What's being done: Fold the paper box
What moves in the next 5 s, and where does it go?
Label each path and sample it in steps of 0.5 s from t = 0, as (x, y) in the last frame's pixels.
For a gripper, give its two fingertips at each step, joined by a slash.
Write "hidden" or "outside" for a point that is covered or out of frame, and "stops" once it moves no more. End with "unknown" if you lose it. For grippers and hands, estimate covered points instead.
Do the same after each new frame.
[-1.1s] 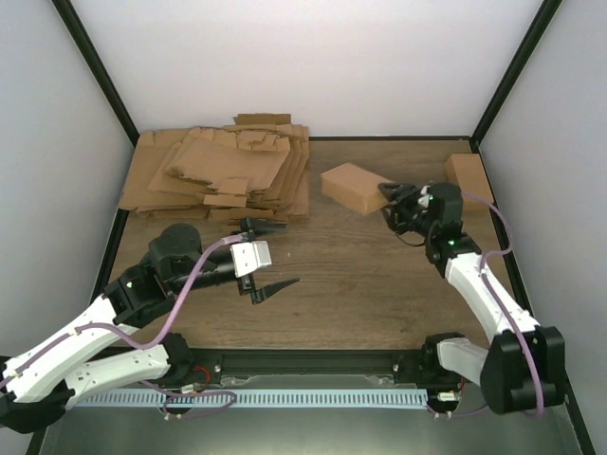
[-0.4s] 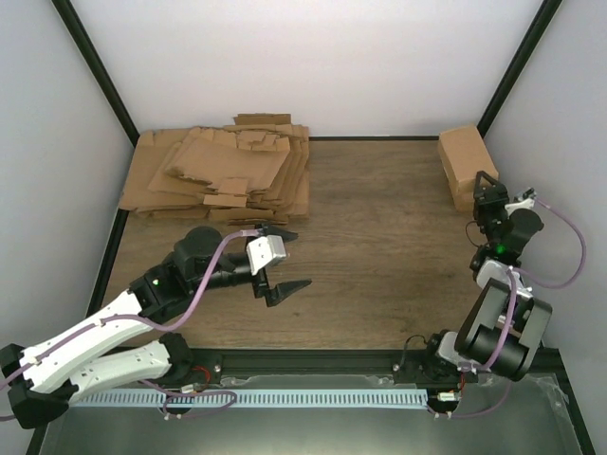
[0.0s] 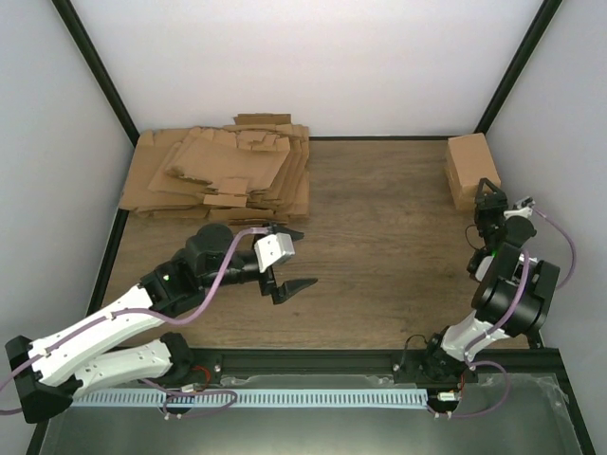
robot's right gripper: (485, 180)/(484, 192) (486, 185)/(485, 196) (487, 186)/(486, 196) (485, 186)/(485, 196) (485, 188)/(483, 199) (487, 187)/(484, 198) (491, 185)/(488, 195) (489, 186)/(486, 198) (487, 184)/(483, 203) (488, 187)/(483, 212) (486, 193)/(483, 209)

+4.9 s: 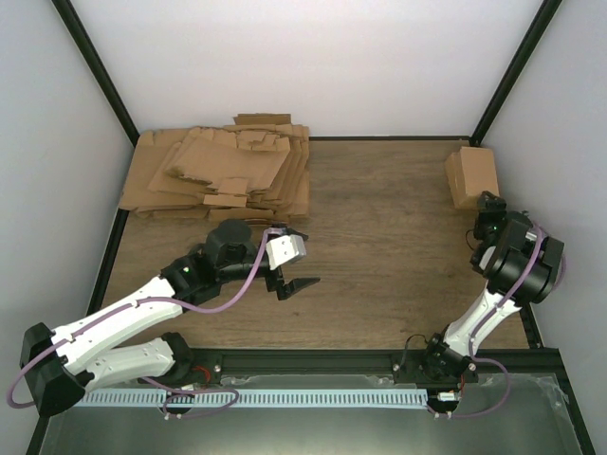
robot's left gripper: (309, 239)/(320, 280) (309, 240)/(320, 281) (310, 241)/(320, 282) (310, 241)/(320, 282) (309, 242)/(320, 282) (309, 242)/(320, 282) (302, 232)/(319, 268) (251, 205)/(282, 215) (187, 208)/(222, 202) (163, 209)/(198, 200) (164, 212)/(198, 204)
robot's right gripper: (486, 193)/(483, 212) (486, 194)/(485, 197) (486, 189)/(485, 196) (467, 194)/(468, 202) (465, 180)/(468, 191) (460, 177)/(464, 189) (435, 174)/(452, 189) (405, 198)/(435, 204) (404, 214)/(437, 217) (402, 216)/(435, 220) (401, 205)/(434, 206)

